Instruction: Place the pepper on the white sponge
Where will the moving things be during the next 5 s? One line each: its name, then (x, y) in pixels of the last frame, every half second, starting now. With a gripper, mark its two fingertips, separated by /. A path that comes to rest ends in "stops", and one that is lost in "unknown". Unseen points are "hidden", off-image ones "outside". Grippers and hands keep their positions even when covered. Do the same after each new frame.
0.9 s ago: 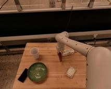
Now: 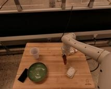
dark red chili pepper: (65, 59) (67, 62) (69, 64) (70, 68) (72, 72) (72, 73) (72, 73) (72, 74) stops
robot's right gripper: (64, 57)/(63, 57) (66, 60)/(66, 60) (68, 62)/(67, 61) (70, 65)/(69, 65) (71, 69)/(70, 69) (70, 69)/(70, 70) (70, 70)/(69, 70) (71, 70)/(69, 70) (71, 70)/(69, 71) (72, 70)/(68, 71) (74, 70)/(66, 71)

